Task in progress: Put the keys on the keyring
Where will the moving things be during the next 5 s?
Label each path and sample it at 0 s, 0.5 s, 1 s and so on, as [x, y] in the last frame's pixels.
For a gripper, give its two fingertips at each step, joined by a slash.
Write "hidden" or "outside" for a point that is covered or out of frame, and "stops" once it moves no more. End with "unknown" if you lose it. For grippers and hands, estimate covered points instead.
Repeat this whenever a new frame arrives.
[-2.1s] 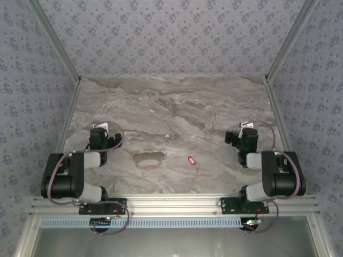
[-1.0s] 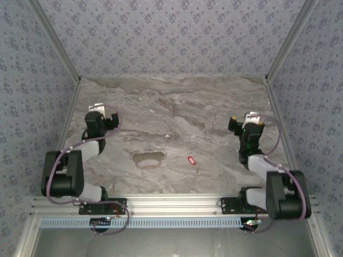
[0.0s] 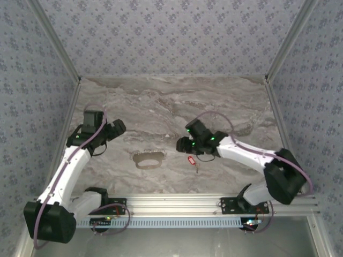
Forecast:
robot's left gripper: [104, 137]/[121, 127] [110, 145]/[126, 135] [110, 146]/[126, 136] [110, 146]/[126, 136] [110, 146]/[126, 136] [110, 147]/[126, 138] [110, 148]/[126, 138] [111, 148]/[126, 138] [132, 157]/[147, 155] [154, 158]/[164, 161] [163, 158]/[168, 160]
robot's right gripper: [179, 148]/[187, 149] [166, 157]/[172, 158] [163, 158]/[168, 159] [164, 157]/[167, 158] [163, 157]/[167, 158] [165, 155]/[169, 156] [165, 158]/[170, 159] [158, 164]/[164, 165] [183, 137]/[192, 142] [202, 143]/[213, 150] [206, 149]/[217, 156]

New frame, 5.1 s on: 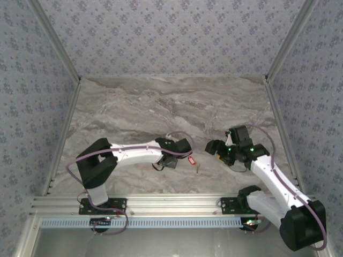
metal keyring plate: hidden [148, 159] [148, 159] [148, 159] [148, 159] [148, 159] [149, 159] [159, 144] [171, 121] [182, 95] [180, 89]
robot's left gripper: [163, 159]/[167, 160] [146, 142]/[154, 141] [125, 143]/[137, 139] [124, 143]/[136, 139] [123, 144]/[134, 140] [122, 145]/[134, 140] [122, 145]/[134, 140] [121, 140]/[135, 135] [135, 109]/[148, 104] [149, 82]/[160, 78] [159, 69]/[164, 67]
robot's right gripper: [206, 150]/[217, 157] [192, 155]/[200, 159] [168, 159]/[175, 160] [162, 160]/[167, 161] [162, 159]/[166, 160] [161, 159]/[163, 159] [163, 159]/[164, 159] [169, 147]/[169, 147] [189, 102]/[189, 102] [182, 79]/[182, 79] [180, 74]/[180, 74]

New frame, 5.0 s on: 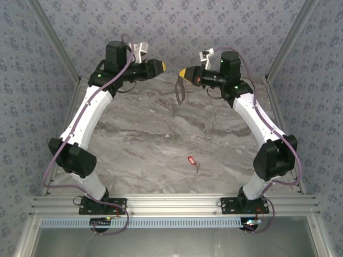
metal keyring plate: [180, 89] [174, 93] [175, 90] [176, 86] [180, 83] [183, 79] [184, 79] [182, 81] [179, 81] stops
robot's left gripper: [160, 70]/[165, 68] [166, 73]/[171, 72] [171, 66]/[174, 65] [177, 61]/[179, 61] [179, 62]/[182, 62] [181, 64]/[183, 64] [179, 62]/[182, 61] [175, 59]/[178, 58] [177, 57]/[180, 57] [179, 59]/[182, 59] [180, 60]/[182, 60]
robot's right gripper: [180, 74]/[180, 74] [179, 78]/[179, 78] [185, 69]/[185, 69] [182, 69]/[182, 69] [181, 68]/[181, 68] [185, 62]/[185, 62] [185, 63]/[185, 64] [184, 64]/[184, 64] [182, 65]/[182, 65] stops

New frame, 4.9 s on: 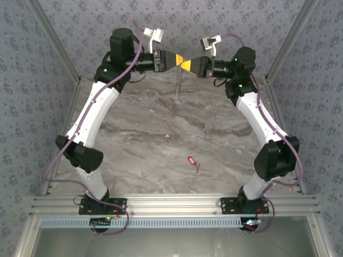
metal keyring plate: [178, 82] [182, 81] [185, 79] [181, 78] [181, 75] [184, 75] [182, 74] [181, 75] [184, 71] [186, 67] [189, 65]
robot's left gripper: [180, 60]/[182, 60] [182, 61]/[182, 61] [183, 59]/[183, 59] [182, 57]/[182, 57] [182, 51]/[182, 51] [182, 52]/[182, 52] [181, 52]/[181, 52] [181, 52]/[181, 52] [180, 51]/[180, 51] [168, 41]/[170, 43] [178, 46]/[179, 47]
robot's right gripper: [182, 65]/[182, 65] [182, 66]/[182, 66] [208, 50]/[207, 53] [202, 53]/[203, 55] [193, 57]/[195, 58] [187, 54]/[189, 54] [184, 55]/[185, 55] [183, 54]/[184, 54] [183, 53]/[183, 53] [192, 47]/[192, 47] [190, 46]/[190, 46]

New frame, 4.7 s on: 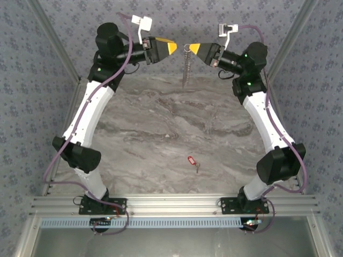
metal keyring plate: [186, 66] [191, 65] [186, 66] [183, 67] [185, 68] [177, 80] [174, 78] [177, 75] [175, 77] [172, 81] [170, 86]
robot's left gripper: [173, 44]/[175, 46] [179, 46]/[180, 47] [182, 46]/[183, 47] [183, 46]/[184, 46] [184, 46]/[184, 46] [175, 64]/[175, 64] [173, 57]/[173, 57] [175, 54]/[175, 54] [175, 55]/[175, 55] [171, 62]/[171, 62] [169, 66]/[169, 66]
robot's right gripper: [191, 47]/[191, 47] [190, 46]/[190, 46] [188, 46]/[188, 46] [188, 44]/[188, 44] [187, 44]/[187, 44] [209, 48]/[210, 52] [200, 59]/[201, 61] [193, 58]/[194, 59] [194, 62]/[195, 64] [194, 115]/[201, 119] [195, 154]/[203, 156]

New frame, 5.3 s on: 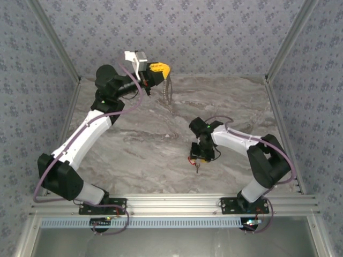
robot's right gripper: [194, 160]/[201, 161] [192, 161]/[197, 162] [194, 164]/[196, 164] [195, 158]/[195, 158] [191, 161]/[199, 162] [192, 162]/[195, 162] [193, 161]/[194, 161] [188, 163]/[198, 162] [191, 166]/[200, 163] [195, 162]/[195, 162] [194, 154]/[194, 154]

